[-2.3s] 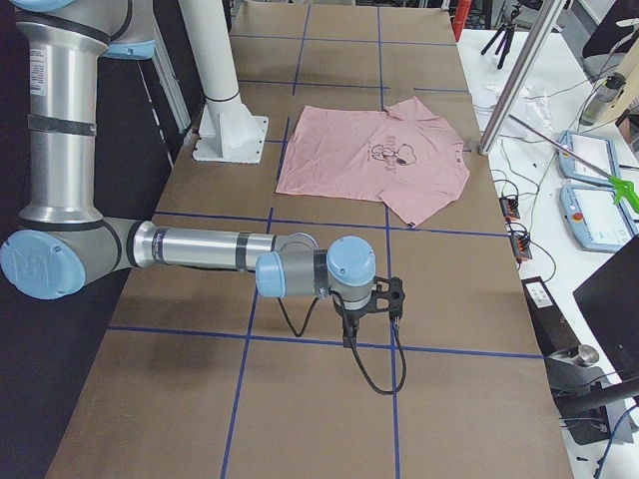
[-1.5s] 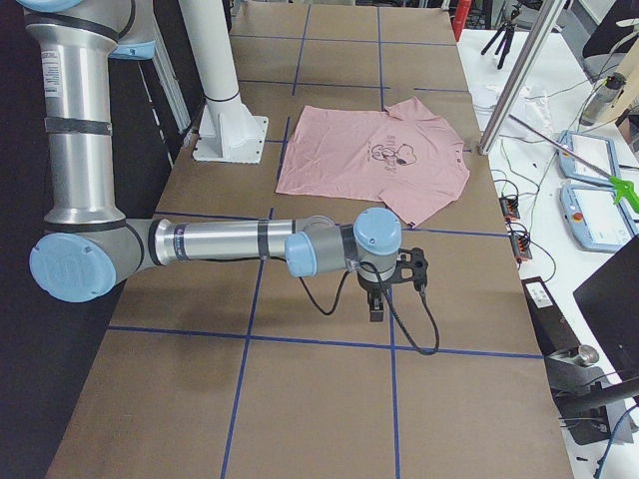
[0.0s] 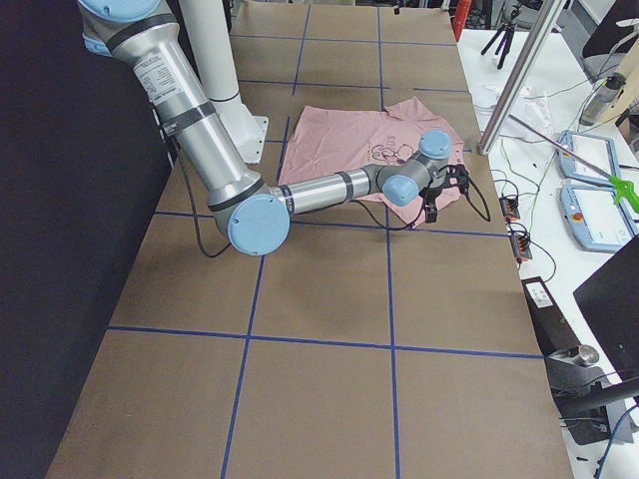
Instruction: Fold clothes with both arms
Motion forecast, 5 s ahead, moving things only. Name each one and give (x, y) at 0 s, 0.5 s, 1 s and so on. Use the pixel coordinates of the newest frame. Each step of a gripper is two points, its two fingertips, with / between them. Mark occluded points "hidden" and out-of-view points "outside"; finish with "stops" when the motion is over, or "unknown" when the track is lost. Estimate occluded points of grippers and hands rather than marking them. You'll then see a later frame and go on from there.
robot's left gripper: (401, 9)/(396, 15) (402, 8)/(397, 15) (402, 7)/(397, 14) (402, 7)/(397, 14) (402, 7)/(397, 14) (401, 8)/(397, 14) (401, 8)/(397, 14) (402, 8)/(398, 15) (406, 28)/(405, 35) (409, 65)/(411, 74) (411, 86)/(413, 96)
robot's right gripper: (423, 198)/(428, 221) (410, 208)/(415, 229) (409, 214)/(413, 233) (410, 220)/(412, 230) (415, 218)/(415, 219) (419, 180)/(419, 181) (416, 155)/(416, 155) (417, 148)/(420, 158) (409, 137)/(412, 156) (404, 154)/(406, 173) (406, 172)/(411, 193)

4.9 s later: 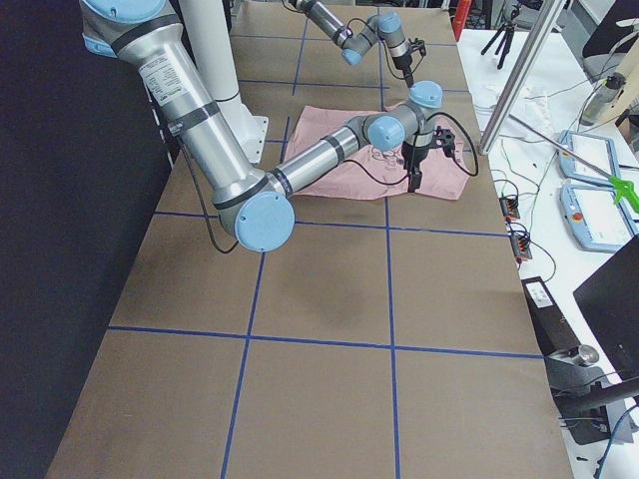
robot's left gripper: (411, 83)/(413, 94) (412, 90)/(414, 101) (414, 93)/(415, 103) (415, 98)/(416, 102) (418, 99)/(418, 99) (415, 118)/(415, 118) (414, 129)/(414, 129) (412, 126)/(415, 131) (398, 112)/(402, 120) (375, 88)/(376, 96) (369, 81)/(370, 88)
robot's right gripper: (406, 170)/(410, 191) (407, 173)/(411, 195) (407, 173)/(411, 195) (407, 173)/(411, 195) (407, 174)/(411, 195) (406, 175)/(410, 197) (405, 179)/(409, 200) (405, 183)/(409, 205) (390, 177)/(391, 200) (349, 170)/(344, 191) (316, 164)/(309, 183)

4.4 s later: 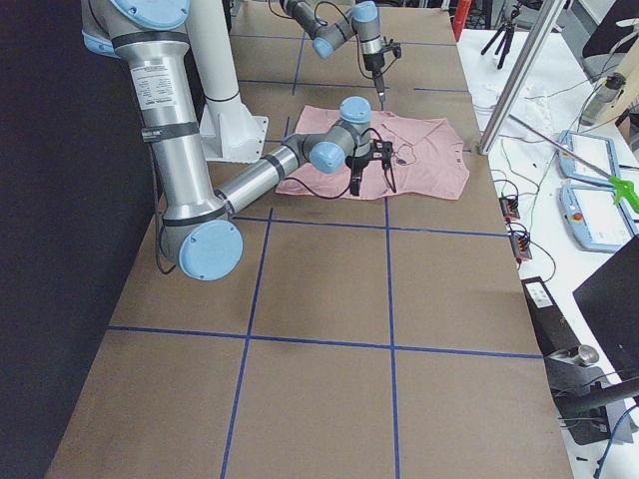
robot's left gripper: (381, 94)/(383, 102) (370, 81)/(370, 89) (367, 82)/(368, 89) (365, 85)/(366, 92) (364, 86)/(365, 93) (364, 86)/(365, 93) (364, 86)/(365, 93) (364, 86)/(365, 93) (359, 88)/(362, 94) (318, 100)/(325, 107) (293, 105)/(302, 115)
robot's right gripper: (360, 173)/(357, 195) (325, 164)/(317, 184) (302, 171)/(295, 190) (291, 176)/(284, 194) (286, 181)/(279, 198) (285, 182)/(278, 199) (283, 188)/(280, 195) (282, 190)/(282, 191) (283, 181)/(283, 182) (285, 177)/(285, 178) (287, 176)/(286, 177)

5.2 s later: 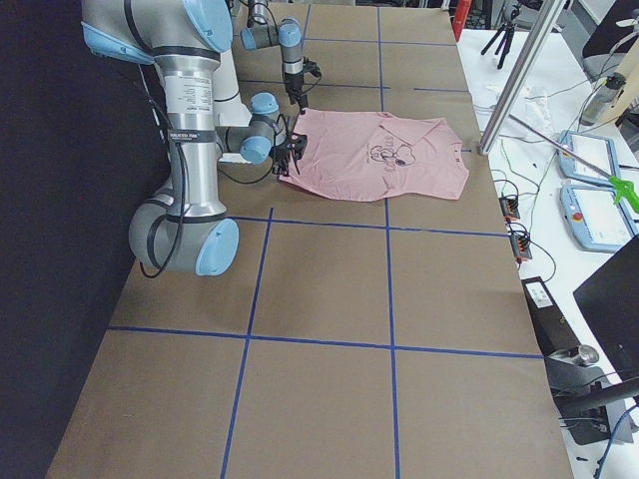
pink t-shirt: (374, 156) (374, 156) (374, 156) (374, 156) (374, 156) (374, 155) (371, 153) (362, 150) stops
robot's left gripper: (294, 106)/(303, 115) (297, 107)/(306, 116) (297, 108)/(305, 117) (297, 109)/(305, 117) (298, 111)/(304, 117) (301, 113)/(301, 114) (299, 107)/(299, 107) (281, 96)/(281, 96) (273, 86)/(274, 86) (303, 81)/(303, 81) (342, 77)/(343, 77)
robot's right gripper: (287, 175)/(287, 176) (287, 174)/(287, 175) (289, 175)/(289, 175) (290, 174)/(290, 175) (290, 174)/(290, 175) (291, 173)/(291, 174) (289, 169)/(289, 169) (274, 161)/(274, 161) (265, 154)/(264, 155) (310, 146)/(310, 147) (365, 144)/(364, 144)

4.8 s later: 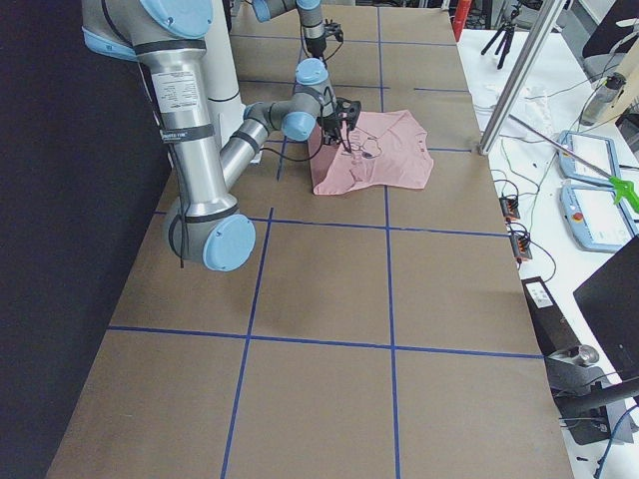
pink t-shirt: (360, 150) (370, 149) (379, 148) (386, 148) stops
robot's left gripper: (323, 79)/(323, 79) (366, 80)/(367, 80) (395, 90)/(395, 90) (402, 98)/(402, 98) (405, 100)/(405, 100) (404, 99)/(406, 101) (398, 91)/(409, 101) (394, 83)/(404, 93) (391, 84)/(401, 94) (389, 86)/(399, 96) (386, 88)/(397, 98)
robot's right gripper: (341, 143)/(341, 144) (385, 145)/(385, 145) (416, 158)/(416, 159) (426, 170)/(426, 171) (426, 168)/(425, 169) (423, 164)/(420, 170) (414, 157)/(408, 178) (386, 171)/(380, 193) (368, 178)/(362, 199) (356, 177)/(349, 196) (351, 179)/(345, 196)

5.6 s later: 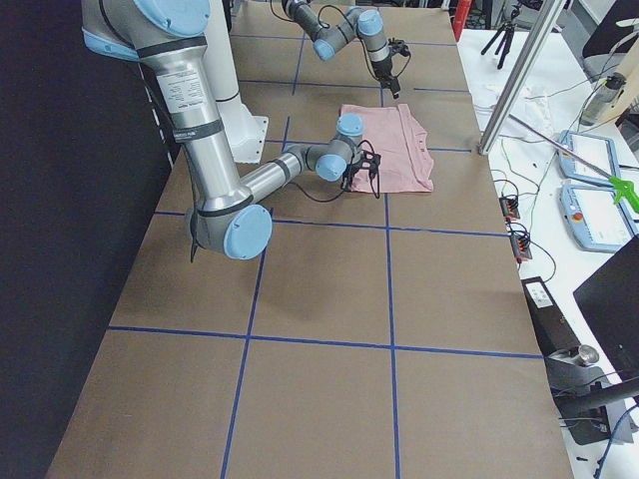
pink t-shirt: (386, 149) (364, 157) (342, 166) (325, 173) (321, 174) (317, 175) (315, 176) (315, 175) (316, 173) stops
robot's left gripper: (385, 89)/(396, 98) (384, 88)/(394, 98) (380, 90)/(389, 100) (372, 93)/(381, 102) (355, 101)/(363, 110) (328, 113)/(337, 123) (319, 117)/(329, 127) (318, 118)/(327, 128) (321, 123)/(325, 127) (326, 123)/(326, 123) (351, 113)/(351, 113)
robot's right gripper: (349, 186)/(347, 192) (348, 189)/(348, 189) (309, 193)/(309, 194) (247, 183)/(246, 185) (255, 155)/(248, 171) (288, 140)/(279, 161) (296, 137)/(287, 158) stops

